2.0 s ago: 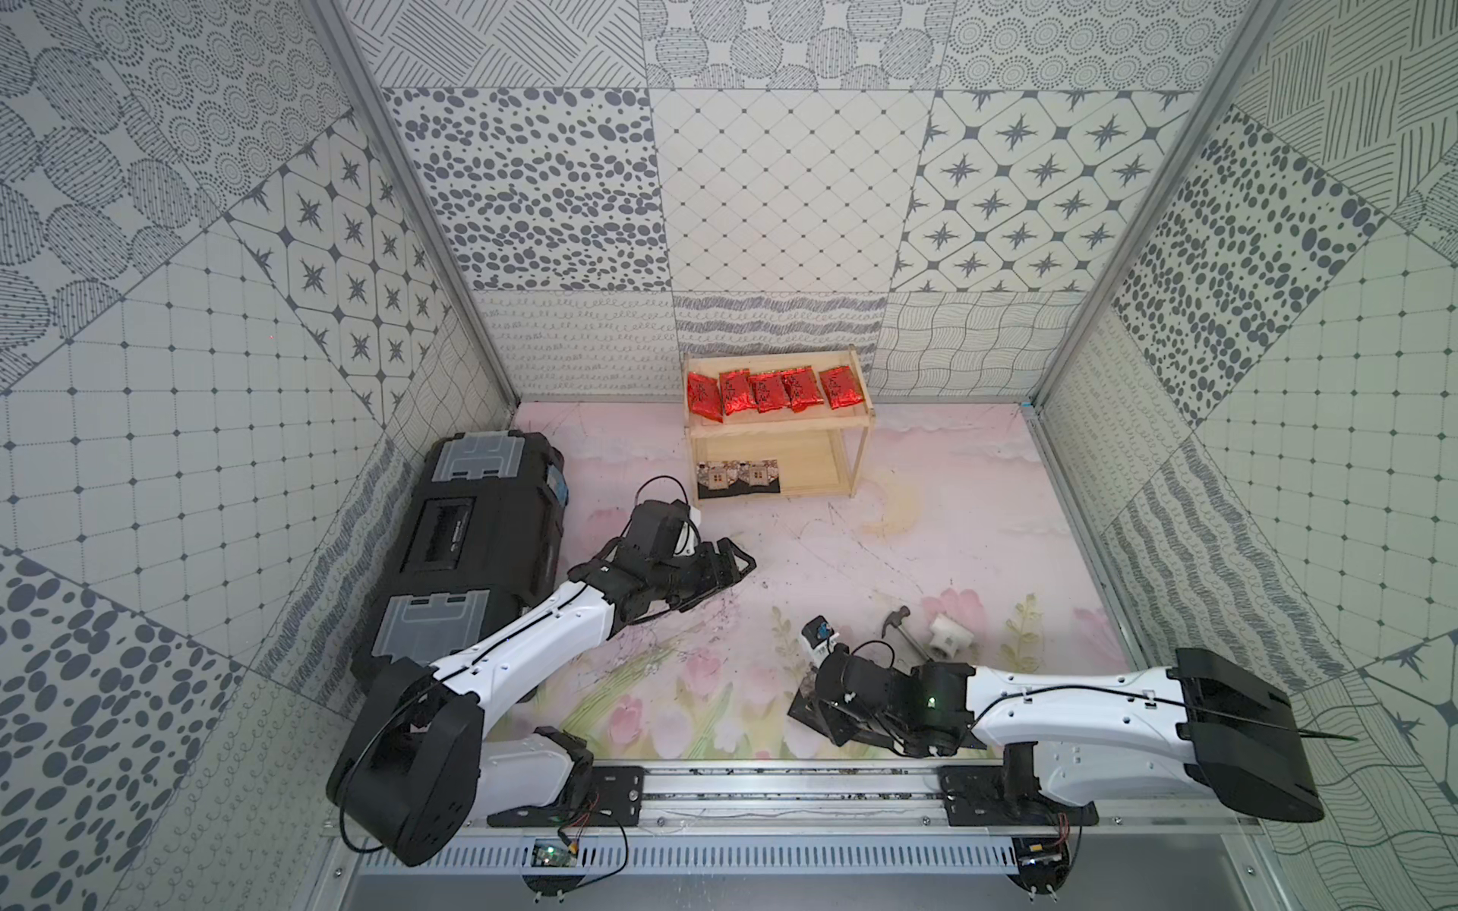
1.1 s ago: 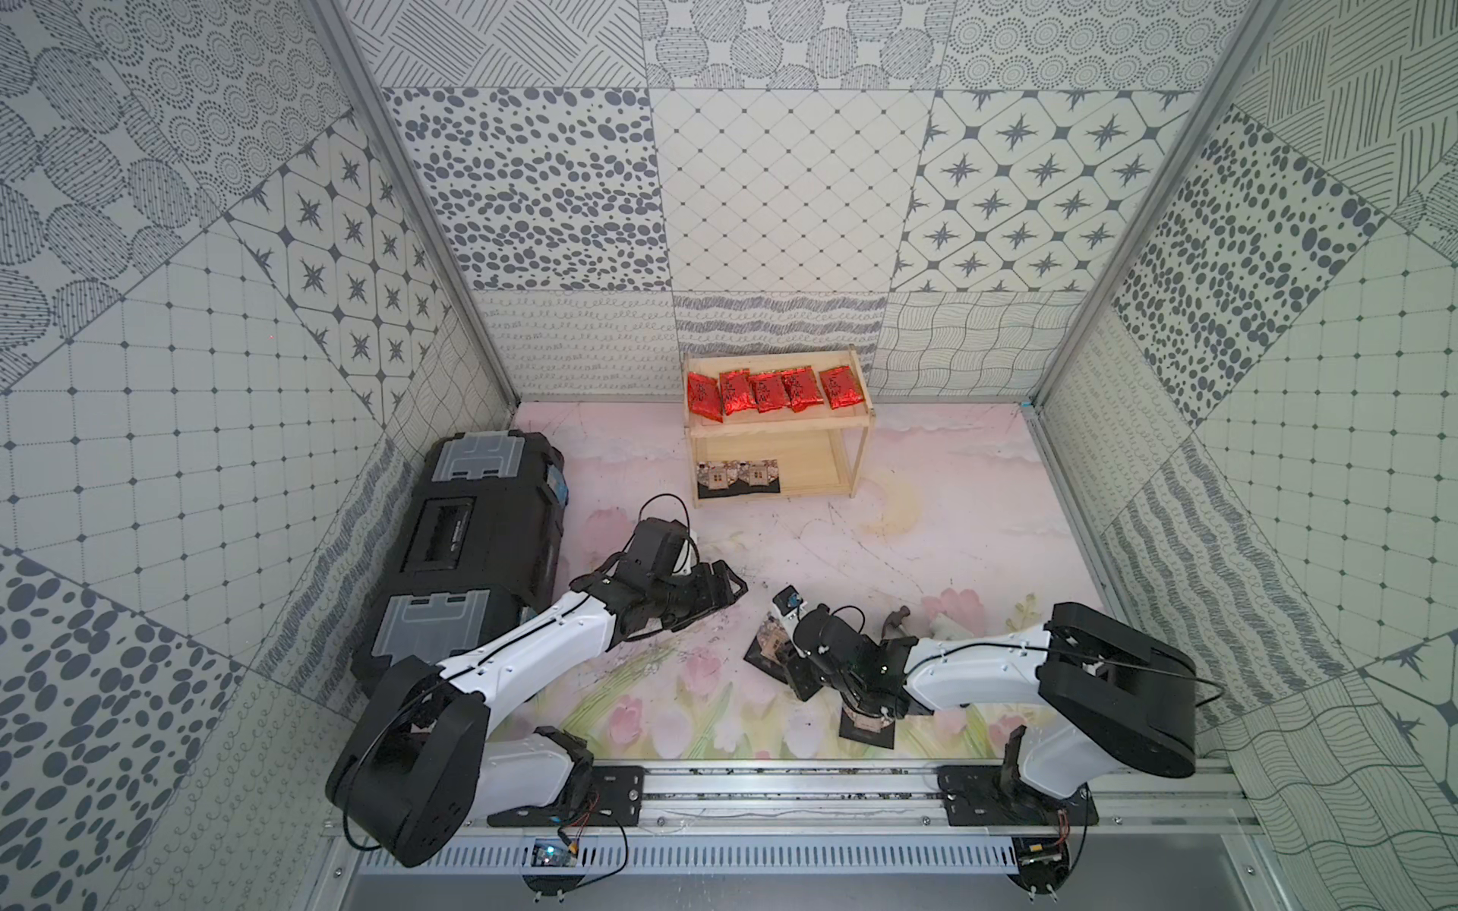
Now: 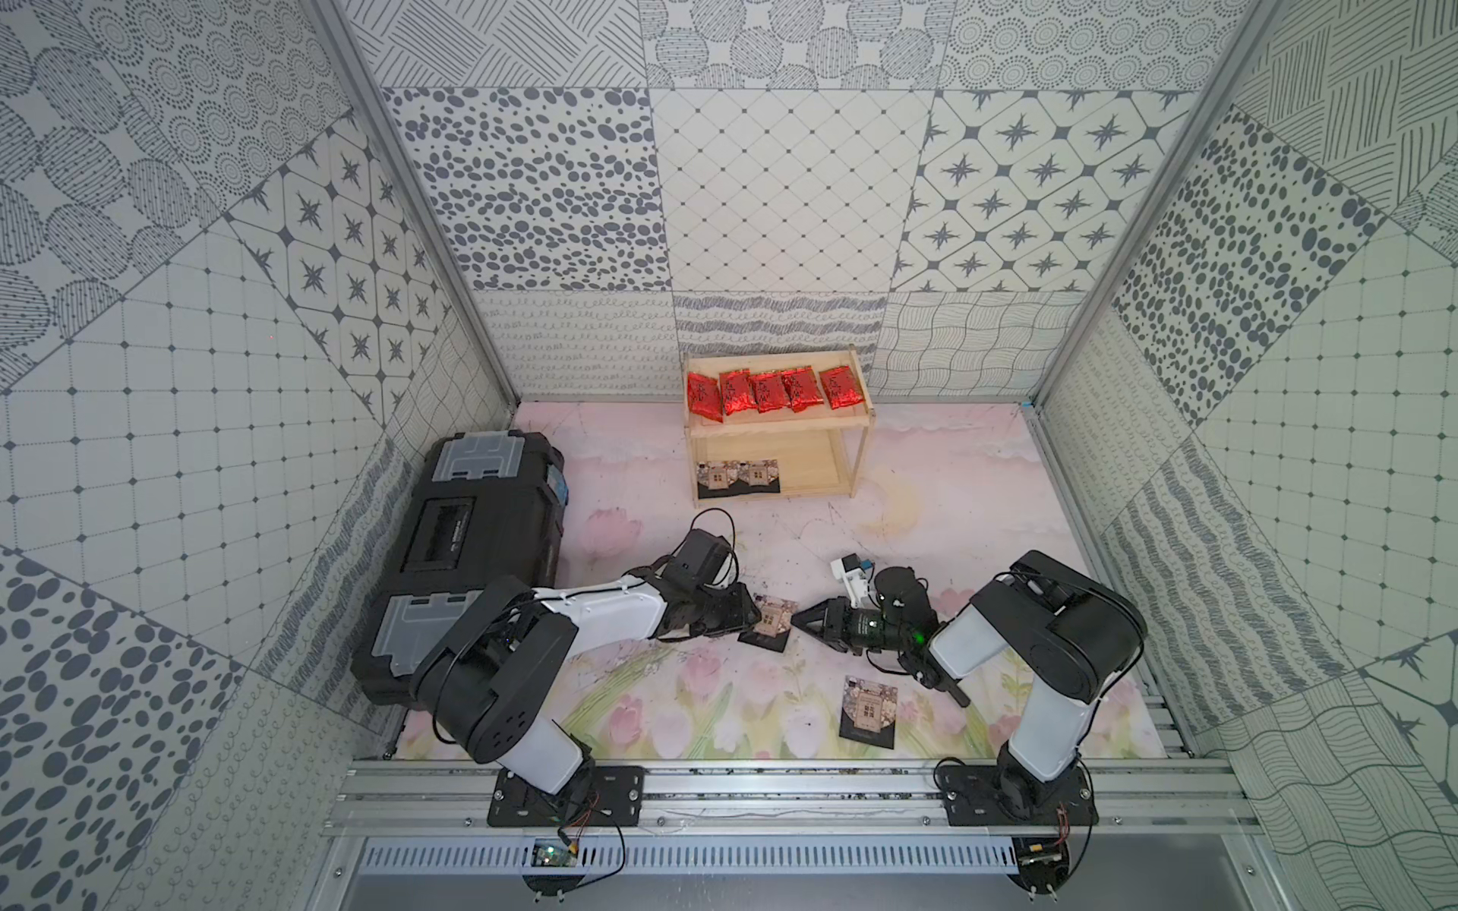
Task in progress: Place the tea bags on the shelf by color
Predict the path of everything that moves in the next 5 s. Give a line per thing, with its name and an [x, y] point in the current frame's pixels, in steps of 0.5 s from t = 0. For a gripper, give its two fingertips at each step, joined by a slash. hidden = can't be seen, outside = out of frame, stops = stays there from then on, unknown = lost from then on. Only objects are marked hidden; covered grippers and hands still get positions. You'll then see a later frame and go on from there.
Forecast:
black and beige tea bag: [770, 622] [763, 613] [761, 601] [759, 592] [760, 569] [762, 543] [765, 517] [775, 508] [790, 490] [791, 467] [793, 467]
robot's left gripper: [746, 616]/[760, 613] [744, 609]/[760, 605] [726, 586]/[747, 573] [742, 571]/[745, 569] [740, 564]/[741, 563] [741, 527]/[742, 527] [742, 505]/[743, 505] [743, 504]/[743, 501] [723, 513]/[740, 497] [710, 544]/[736, 528] [707, 555]/[735, 540]
robot's right gripper: [792, 621]/[798, 625] [775, 605]/[776, 605] [776, 585]/[777, 585] [767, 582]/[767, 583] [775, 557]/[782, 569] [781, 545]/[784, 569] [772, 527]/[770, 539] [770, 522]/[770, 523] [803, 498]/[804, 499] [798, 474]/[798, 475] [800, 477]/[800, 478]

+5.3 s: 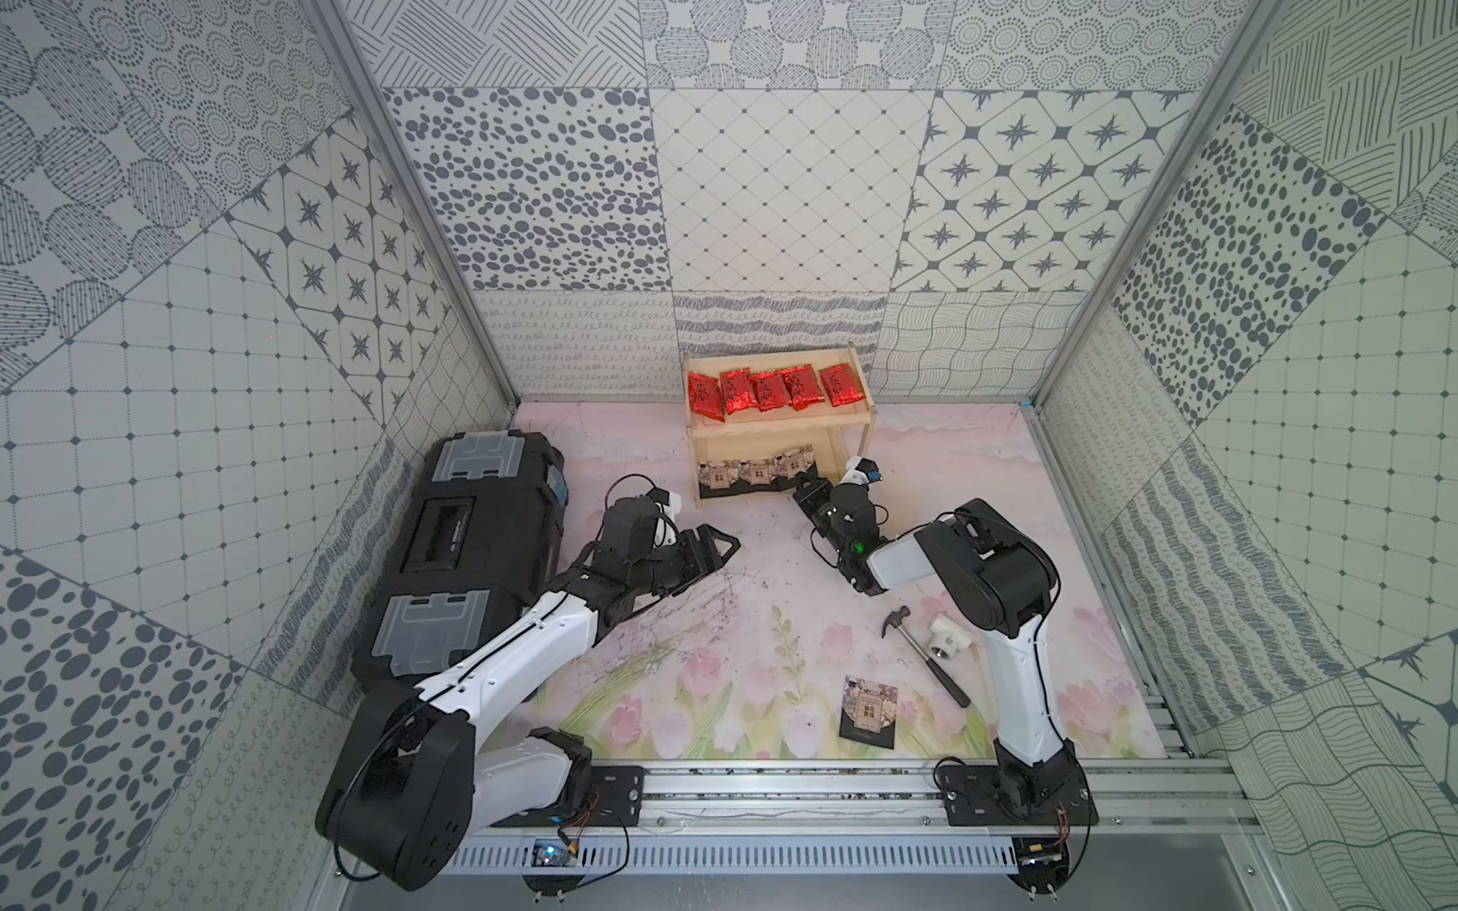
black and beige tea bag: [868, 711] [868, 711] [868, 711] [868, 711] [868, 711] [868, 711] [862, 707] [832, 684] [782, 634] [772, 624] [768, 621]
robot's left gripper: [707, 557]/[736, 542] [708, 558]/[736, 543] [708, 561]/[736, 545] [708, 559]/[736, 544] [708, 558]/[736, 543] [723, 566]/[750, 554] [745, 588]/[776, 577] [740, 597]/[771, 587] [739, 615]/[758, 607] [754, 602]/[768, 596] [745, 612]/[758, 606]
robot's right gripper: [800, 474]/[801, 475] [798, 473]/[799, 475] [795, 465]/[804, 480] [795, 456]/[805, 485] [808, 484]/[819, 504] [797, 551]/[821, 554] [873, 709]/[893, 704] [823, 677]/[835, 673] [773, 608]/[784, 601] [808, 622]/[818, 625] [785, 616]/[793, 623]

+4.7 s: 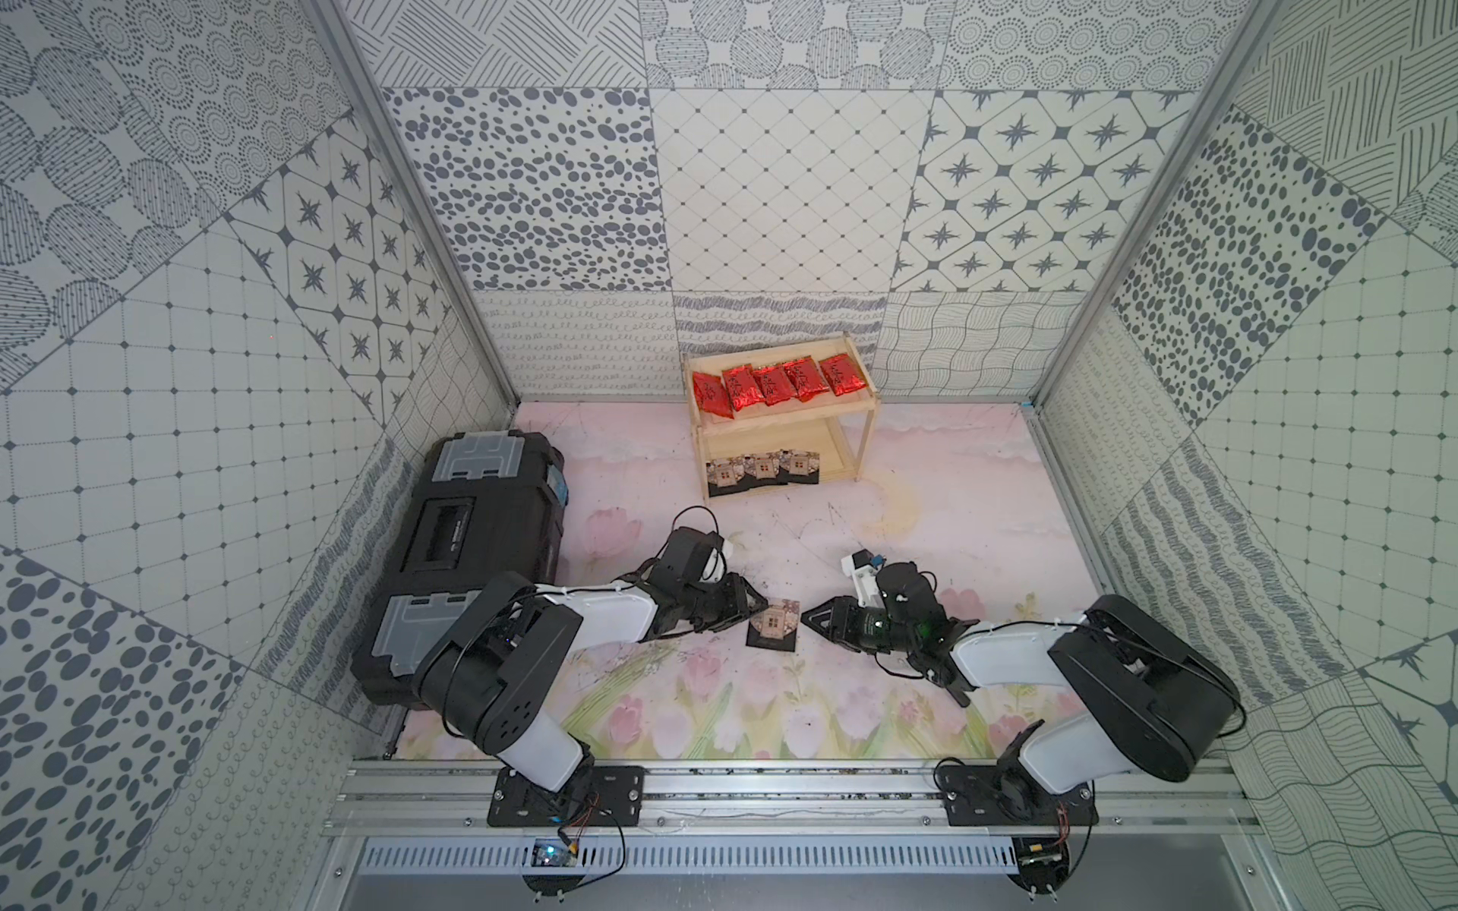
black and beige tea bag: [772, 624] [765, 619] [765, 619] [765, 619] [759, 615] [760, 593] [766, 545] [770, 512] [797, 500] [824, 482] [827, 454]
robot's left gripper: [751, 607]/[765, 601] [747, 610]/[760, 604] [738, 610]/[748, 606] [736, 606]/[751, 599] [739, 604]/[750, 600] [743, 589]/[744, 589] [747, 534]/[748, 534] [749, 512]/[749, 511] [749, 509]/[751, 505] [730, 513]/[749, 494] [719, 537]/[745, 520]
robot's right gripper: [802, 619]/[812, 624] [781, 614]/[790, 622] [788, 609]/[797, 617] [784, 608]/[794, 616] [772, 597]/[780, 604] [784, 565]/[793, 572] [807, 554]/[813, 572] [780, 521]/[779, 532] [779, 517]/[779, 518] [826, 489]/[826, 490] [830, 455]/[830, 456]

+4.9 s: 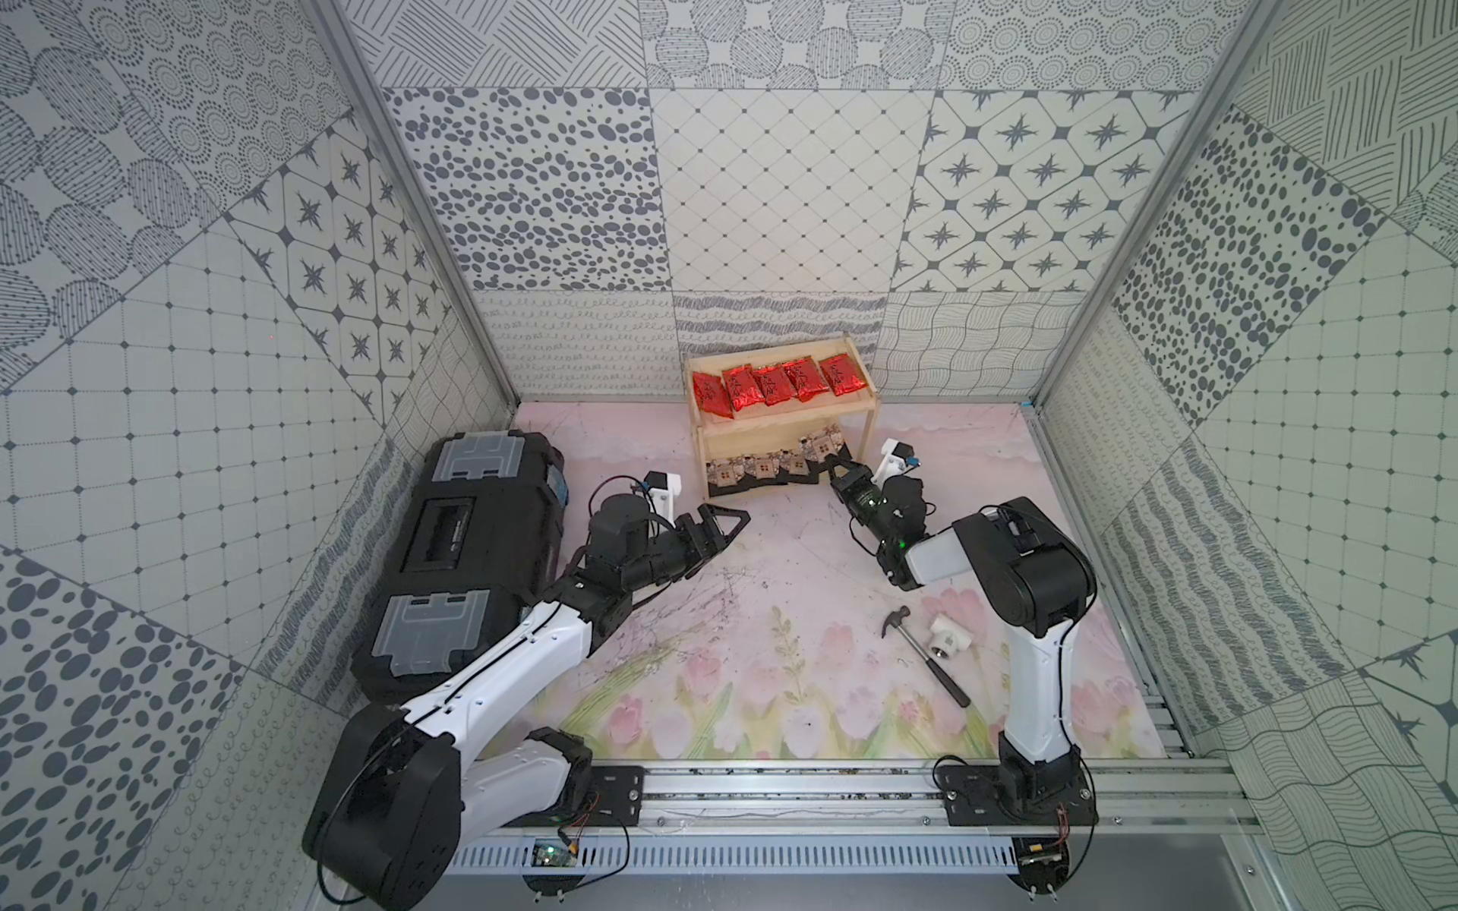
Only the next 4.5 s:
robot's left gripper: [720, 535]/[745, 517] [719, 541]/[745, 524] [720, 542]/[746, 525] [720, 542]/[746, 526] [720, 543]/[745, 526] [719, 542]/[745, 526] [684, 528]/[725, 512] [611, 554]/[662, 555] [594, 538]/[644, 538] [595, 531]/[646, 532]
robot's right gripper: [829, 456]/[829, 457] [829, 456]/[830, 457] [829, 457]/[830, 458] [829, 461]/[829, 463] [829, 455]/[833, 468] [835, 454]/[841, 476] [847, 483]/[878, 513] [934, 547]/[990, 551] [934, 510]/[987, 512] [925, 513]/[977, 513]

